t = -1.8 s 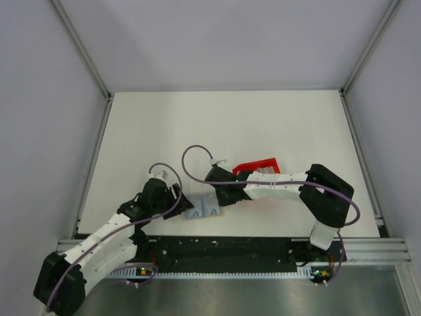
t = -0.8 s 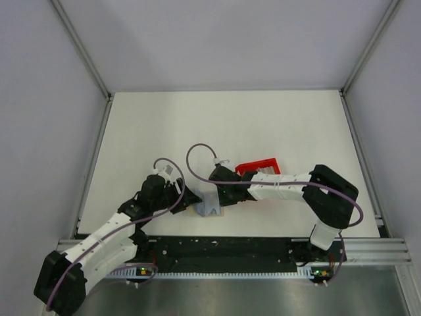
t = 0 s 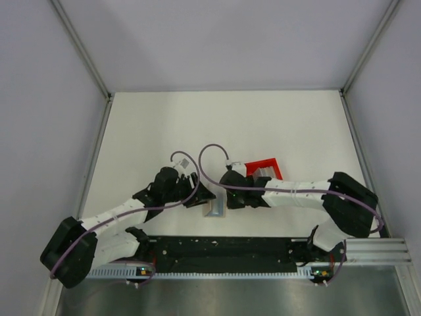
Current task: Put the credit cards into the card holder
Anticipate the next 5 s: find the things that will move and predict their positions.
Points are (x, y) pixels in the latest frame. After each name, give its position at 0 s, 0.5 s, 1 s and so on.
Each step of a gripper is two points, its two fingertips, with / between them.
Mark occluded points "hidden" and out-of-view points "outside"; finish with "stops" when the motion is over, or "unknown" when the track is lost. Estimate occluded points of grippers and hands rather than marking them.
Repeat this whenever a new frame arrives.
robot's left gripper: (207, 200)/(215, 196) (214, 203)/(221, 200) (217, 198)/(218, 198) (213, 193)/(213, 193) (206, 195)/(206, 195) (207, 198)/(207, 198) (210, 200)/(210, 200) (210, 203)/(210, 203) stops
robot's right gripper: (228, 204)/(230, 204) (233, 196)/(236, 196) (237, 200)/(239, 200) (237, 201)/(239, 201) (238, 204)/(240, 204) (237, 205)/(239, 205) (233, 201)/(234, 201) (232, 199)/(233, 199) (227, 200)/(228, 200) (226, 200)/(227, 200) (222, 197)/(222, 197)

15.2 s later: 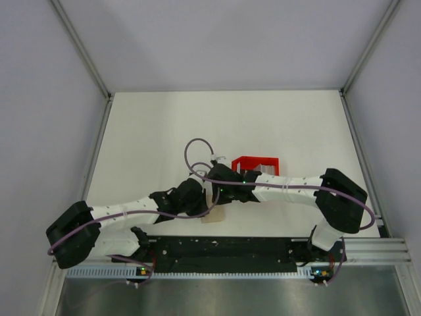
robot's left gripper: (207, 211)/(208, 211) (207, 211)/(208, 211) (207, 211)/(208, 211) (207, 211)/(208, 211) (206, 211)/(209, 211) (201, 211)/(205, 211) (202, 211)/(206, 212) (203, 211)/(206, 211) (203, 210)/(207, 211) (196, 207)/(210, 209) (183, 203)/(205, 205)
robot's right gripper: (213, 201)/(214, 200) (215, 203)/(215, 202) (215, 204)/(215, 204) (215, 205)/(215, 205) (216, 205)/(217, 205) (217, 203)/(218, 202) (216, 201)/(216, 200) (219, 203)/(220, 203) (223, 197)/(224, 197) stops

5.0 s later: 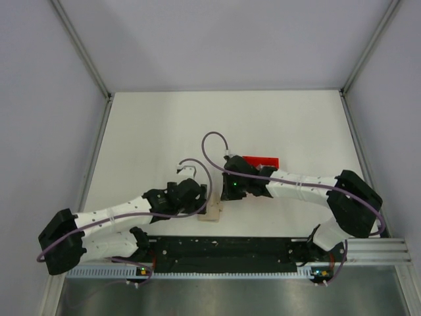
robot's left gripper: (182, 203)/(204, 205) (184, 207)/(206, 209) (191, 208)/(209, 210) (196, 211)/(207, 212) (199, 211)/(206, 211) (199, 211)/(207, 211) (199, 211)/(207, 211) (199, 211)/(207, 211) (202, 211)/(209, 212) (196, 211)/(210, 213) (194, 210)/(207, 212)
robot's right gripper: (221, 199)/(222, 199) (220, 200)/(221, 200) (217, 206)/(218, 206) (219, 206)/(220, 206) (218, 202)/(219, 202) (216, 204)/(217, 204) (215, 205)/(216, 205) (215, 206)/(216, 205) (215, 206)/(216, 206) (217, 202)/(218, 202) (222, 206)/(223, 206)

